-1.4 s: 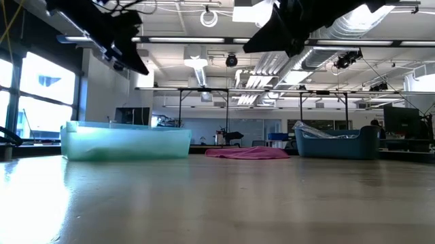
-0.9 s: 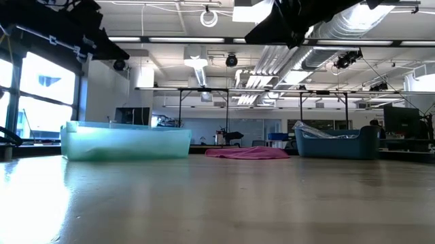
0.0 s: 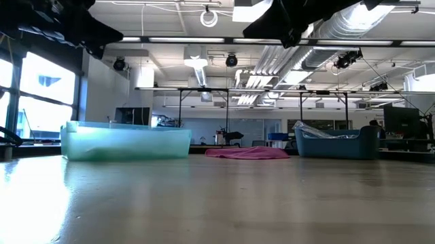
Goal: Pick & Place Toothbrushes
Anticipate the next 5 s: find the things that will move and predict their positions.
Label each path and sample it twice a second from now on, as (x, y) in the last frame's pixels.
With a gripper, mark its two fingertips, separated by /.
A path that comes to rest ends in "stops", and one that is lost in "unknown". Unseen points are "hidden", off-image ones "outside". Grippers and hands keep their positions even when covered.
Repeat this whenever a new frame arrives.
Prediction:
robot's left gripper: (123, 38)/(123, 37) (121, 41)/(121, 41) (113, 36)/(112, 36) (105, 31)/(105, 31) (103, 39)/(102, 39) (97, 39)/(97, 39) (97, 39)/(97, 39) (97, 39)/(97, 39) (97, 39)/(97, 39) (96, 42)/(96, 41) (99, 49)/(99, 49)
robot's right gripper: (244, 35)/(244, 35) (244, 36)/(244, 36) (260, 8)/(260, 8) (290, 4)/(290, 4) (326, 5)/(326, 5) (340, 4)/(340, 4) (351, 2)/(351, 2) (361, 2)/(361, 2) (356, 10)/(356, 10) (346, 38)/(346, 38) (344, 55)/(344, 55)

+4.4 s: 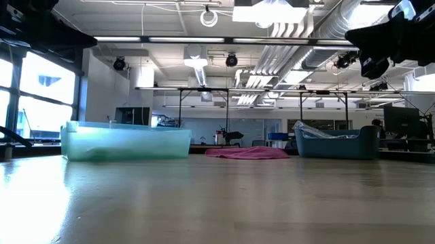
robot's left gripper: (96, 41)/(96, 41) (97, 47)/(97, 46) (82, 45)/(82, 45) (62, 50)/(61, 50) (55, 48)/(54, 48) (55, 48)/(54, 48) (55, 48)/(54, 48) (87, 62)/(86, 62) stops
robot's right gripper: (346, 37)/(346, 37) (345, 53)/(345, 53) stops

